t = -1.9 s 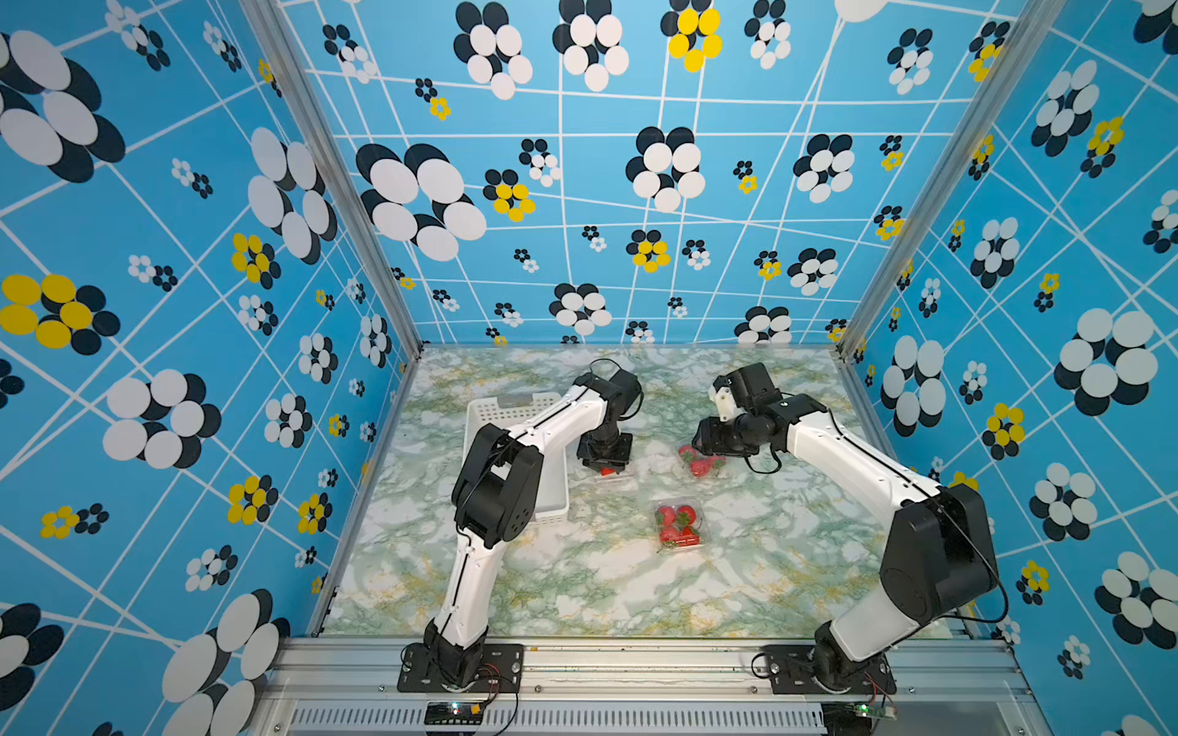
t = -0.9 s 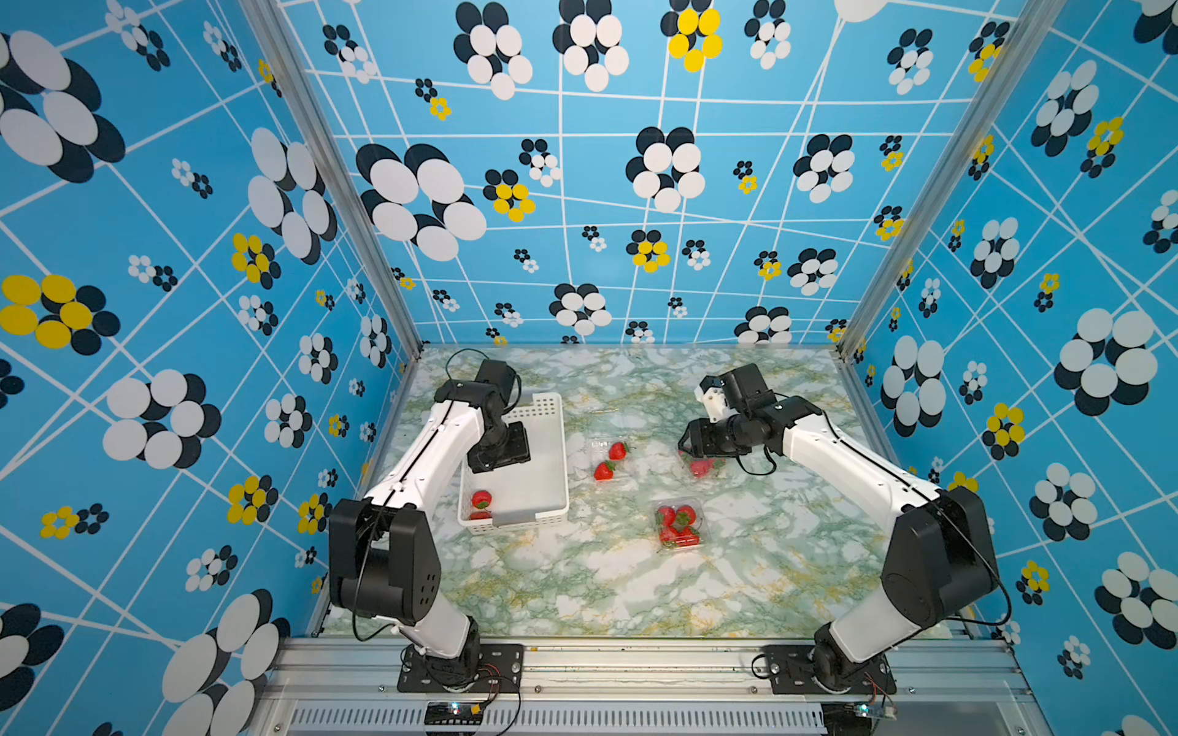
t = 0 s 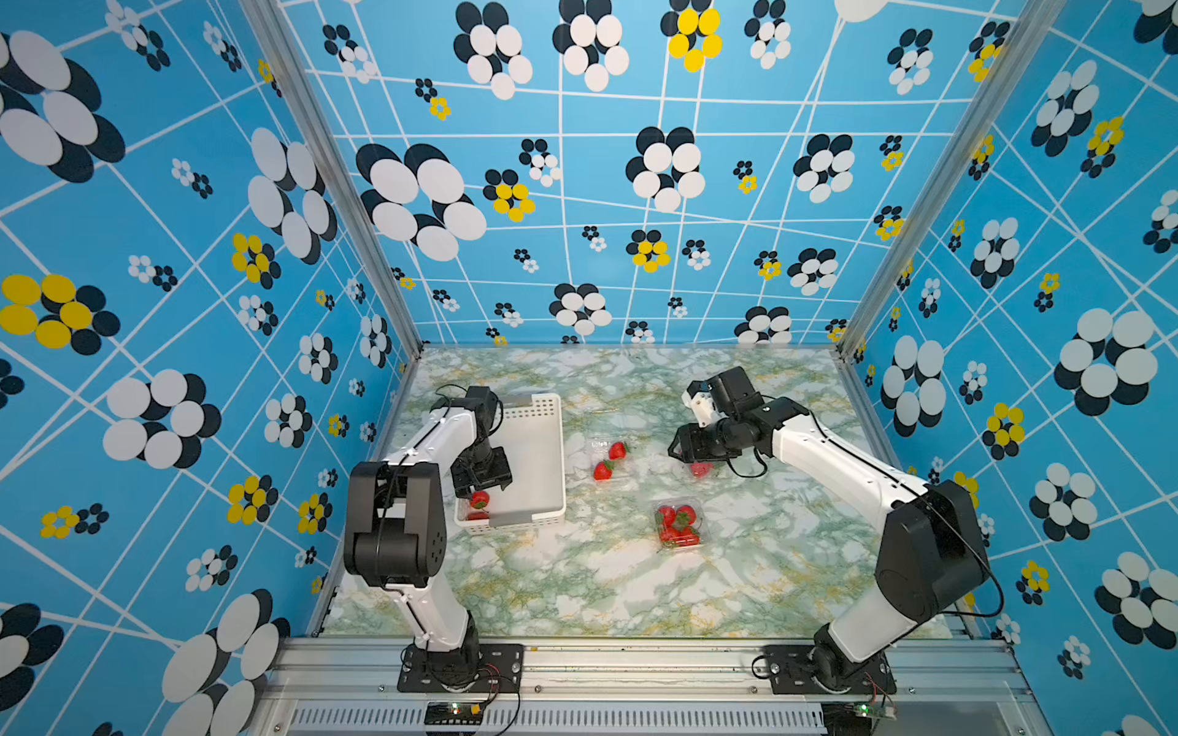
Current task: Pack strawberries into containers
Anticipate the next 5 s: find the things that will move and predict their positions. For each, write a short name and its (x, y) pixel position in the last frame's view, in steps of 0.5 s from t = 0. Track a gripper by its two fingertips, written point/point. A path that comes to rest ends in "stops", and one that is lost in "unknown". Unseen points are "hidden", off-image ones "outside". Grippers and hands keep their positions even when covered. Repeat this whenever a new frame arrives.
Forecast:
red strawberry: (479, 499) (484, 495) (486, 493) (488, 490) (494, 477) (530, 455) (588, 442) (597, 446) (600, 450) stops
robot's left gripper: (473, 497)/(502, 489) (474, 503)/(502, 495) (479, 502)/(504, 494) (479, 497)/(502, 488) (485, 491)/(501, 484) (526, 430)/(543, 426) (583, 445)/(600, 444) (595, 444)/(611, 443) (598, 450)/(614, 449) (594, 449)/(615, 448) (495, 456)/(524, 449)
robot's right gripper: (669, 452)/(689, 452) (669, 453)/(689, 452) (668, 454)/(687, 453) (668, 454)/(687, 453) (669, 454)/(687, 454) (679, 450)/(697, 449) (703, 447)/(723, 449) (707, 455)/(727, 457) (706, 455)/(726, 457) (705, 457)/(725, 458) (691, 457)/(709, 458)

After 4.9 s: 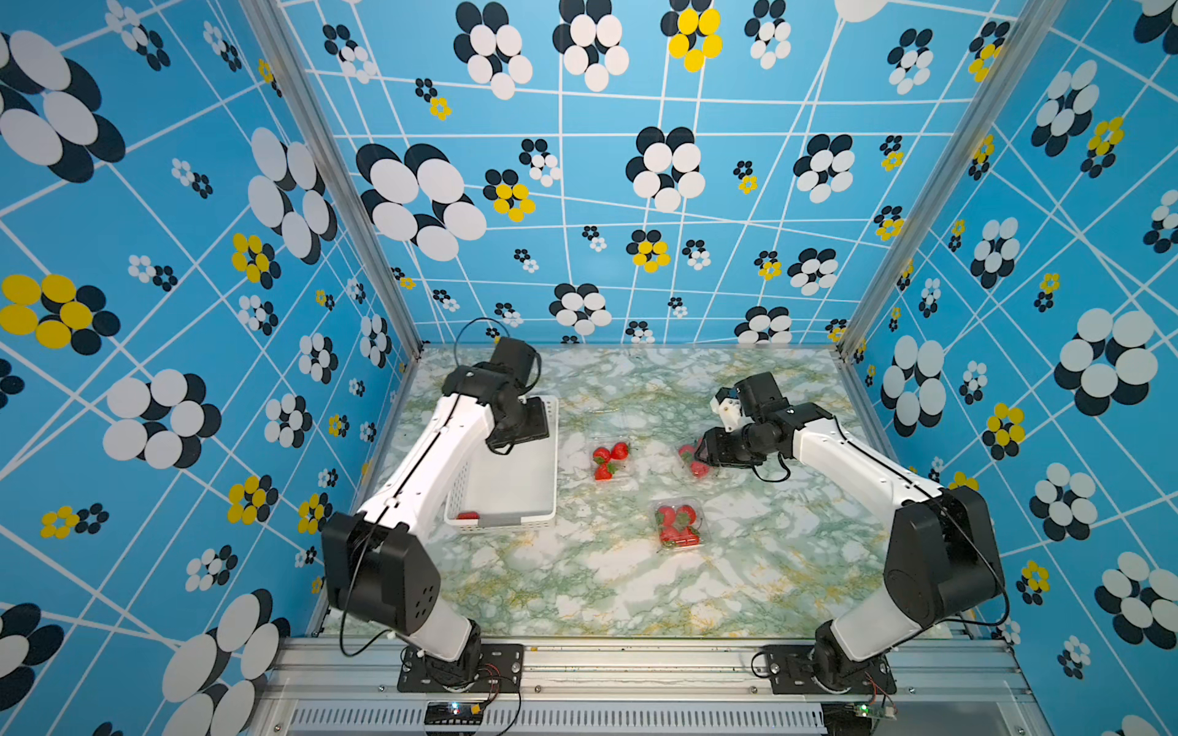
red strawberry: (468, 517) (468, 517) (468, 517) (473, 519) (484, 521) (488, 521) (491, 509) (500, 481) (605, 450) (619, 450) (615, 459)
robot's left gripper: (515, 439)/(544, 433) (472, 501)/(503, 495) (466, 516)/(496, 506) (468, 524)/(496, 514) (474, 526)/(499, 516) (478, 532)/(501, 524) (483, 536)/(501, 532) (495, 487)/(513, 483) (597, 425)/(615, 425) (615, 450)/(631, 450) (611, 460)/(628, 459)
robot's right gripper: (696, 457)/(715, 458) (682, 459)/(701, 460) (683, 461)/(701, 461) (682, 462)/(701, 463) (682, 462)/(701, 463) (683, 462)/(701, 463) (684, 462)/(702, 462) (686, 455)/(705, 455) (705, 438)/(724, 441) stops

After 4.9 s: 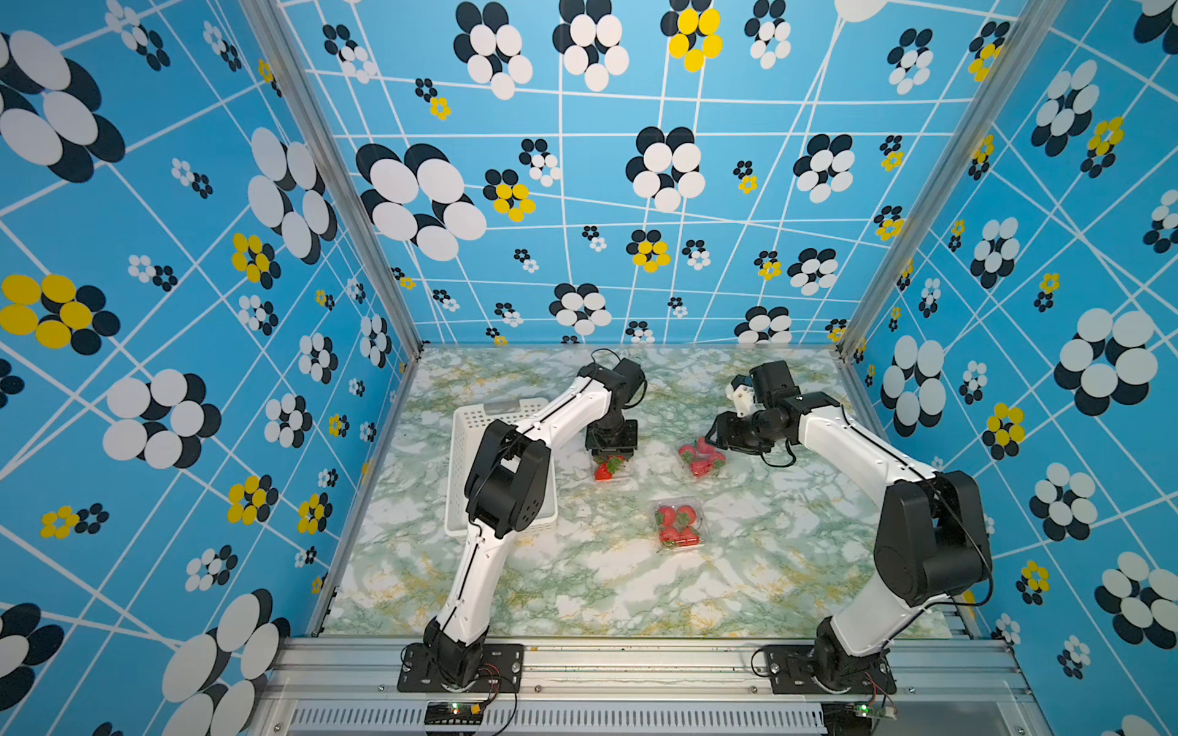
robot's left gripper: (611, 460)/(628, 459) (611, 459)/(628, 459) (610, 460)/(632, 459) (595, 450)/(617, 447) (605, 500)/(623, 494) (615, 509)/(628, 504) (611, 498)/(622, 492) (606, 491)/(616, 484) (595, 487)/(604, 479) stops
robot's right gripper: (706, 440)/(726, 444) (690, 423)/(709, 428) (669, 411)/(688, 415) (639, 409)/(655, 414) (616, 409)/(633, 415) (613, 408)/(630, 414) (612, 406)/(629, 414) (611, 409)/(628, 417) (611, 408)/(620, 413) (617, 417)/(621, 419) (626, 423)/(626, 423)

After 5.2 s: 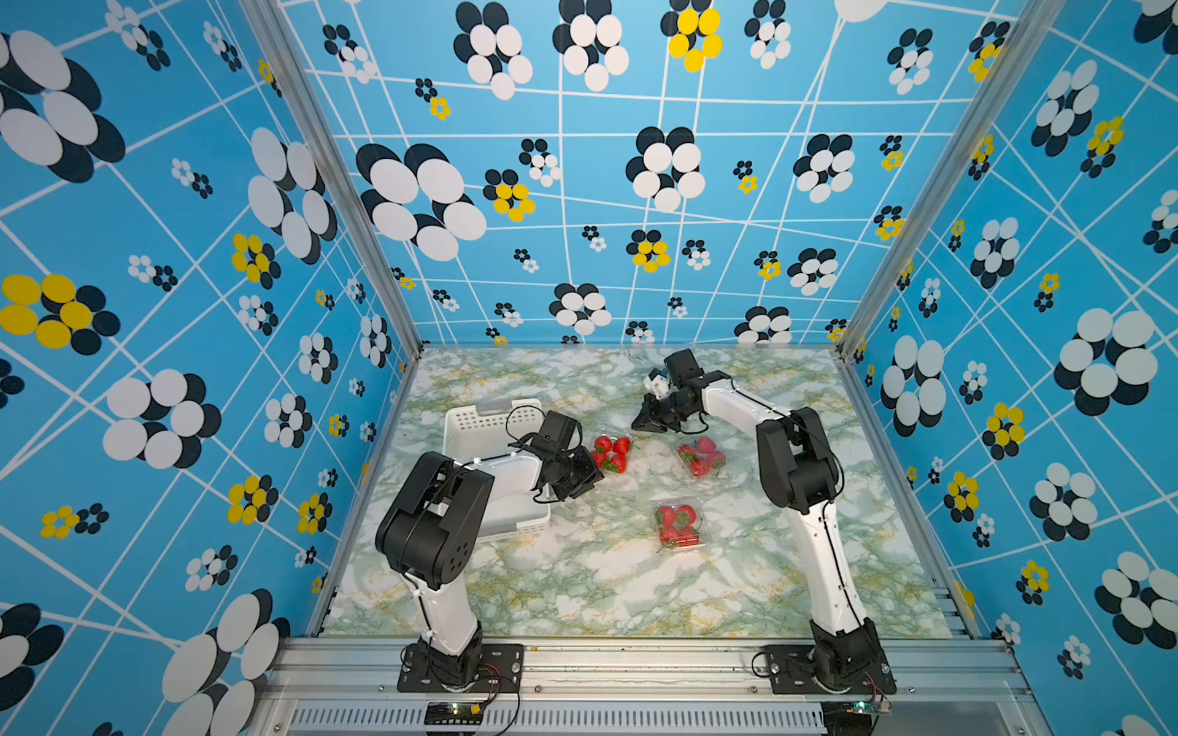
robot's right gripper: (632, 427)/(634, 428) (639, 436)/(641, 437) (639, 433)/(645, 436) (641, 418)/(657, 423) (651, 395)/(666, 398) (645, 397)/(658, 402) (643, 406)/(656, 410) (645, 380)/(658, 383) (648, 389)/(661, 394) (645, 395)/(658, 400) (643, 403)/(653, 408)

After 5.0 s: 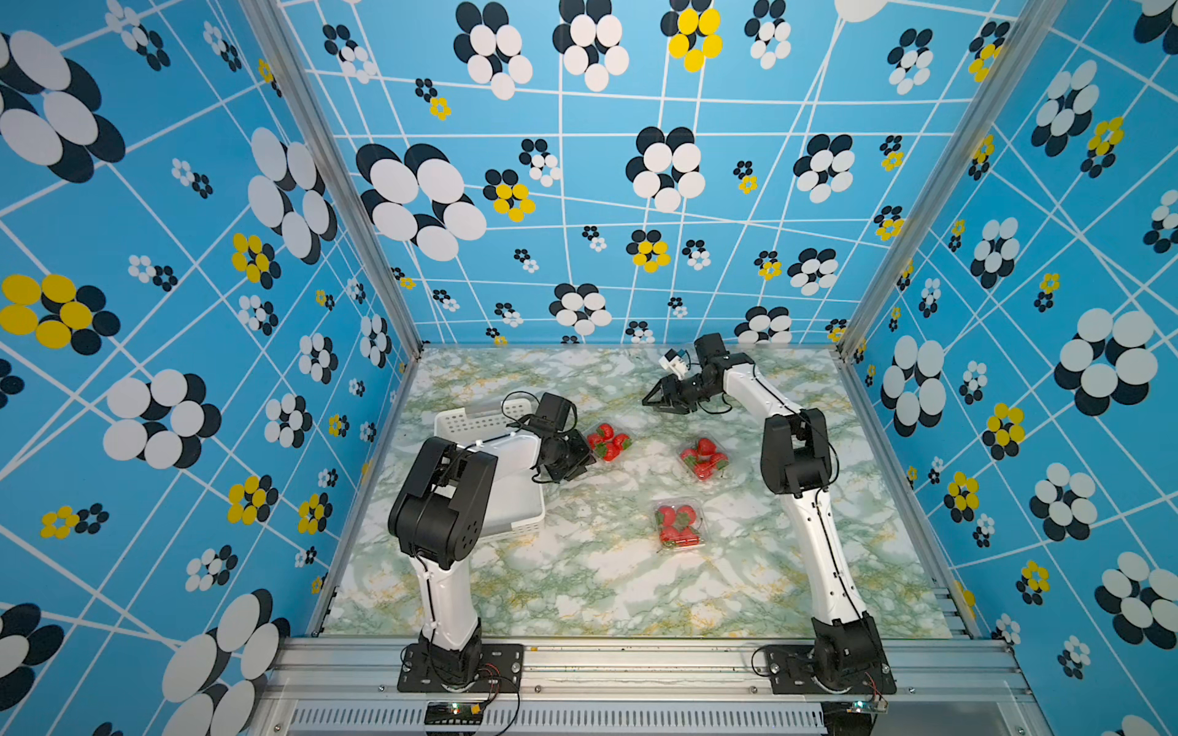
robot's left gripper: (586, 469)/(594, 461) (586, 469)/(594, 461) (586, 469)/(594, 462) (586, 468)/(595, 461) (584, 468)/(592, 461) (584, 468)/(592, 461) (580, 470)/(588, 463) (574, 472)/(582, 465) (574, 467)/(583, 458) (579, 454)/(590, 442) (583, 447)/(591, 435)
robot's right gripper: (643, 403)/(653, 408) (642, 396)/(652, 401) (634, 399)/(642, 405) (624, 402)/(630, 407) (613, 413)/(619, 417) (605, 422)/(610, 426) (603, 435)/(607, 438) stops

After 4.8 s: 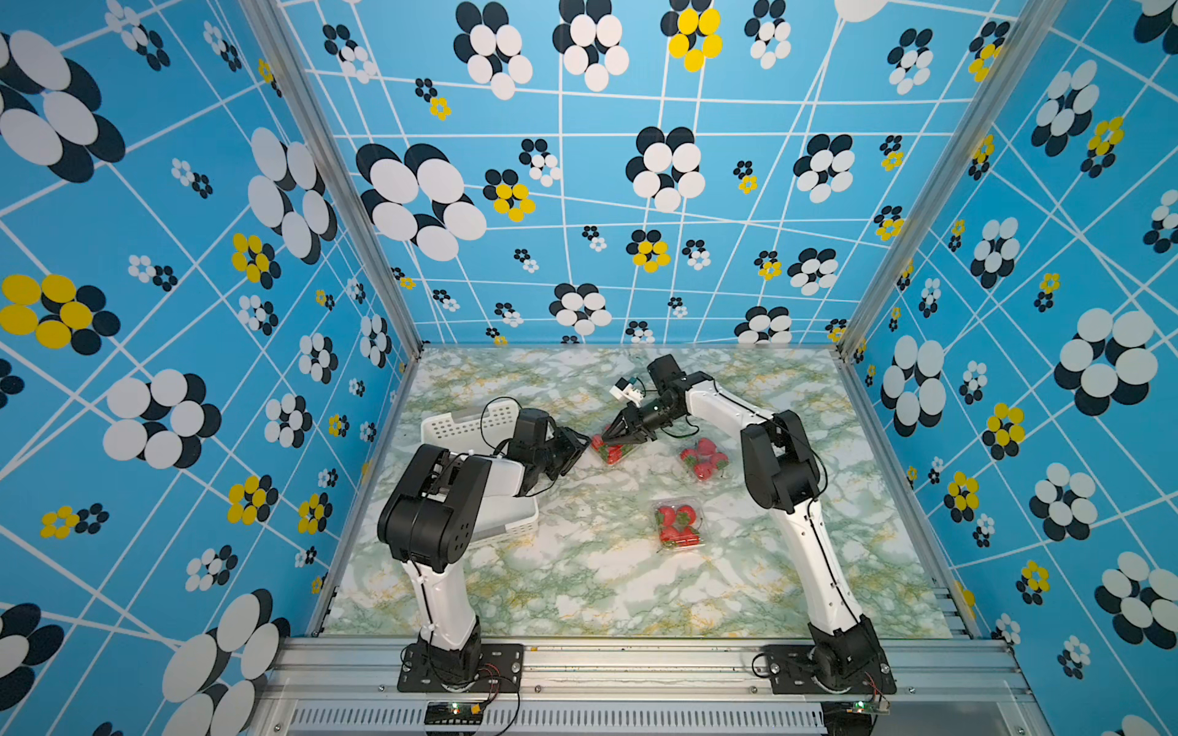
robot's left gripper: (581, 453)/(590, 440) (586, 446)/(593, 437) (589, 441)/(593, 435) (589, 443)/(595, 432) (593, 455)/(600, 445) (603, 463)/(610, 453) (609, 469)/(617, 459) (611, 466)/(617, 459) stops

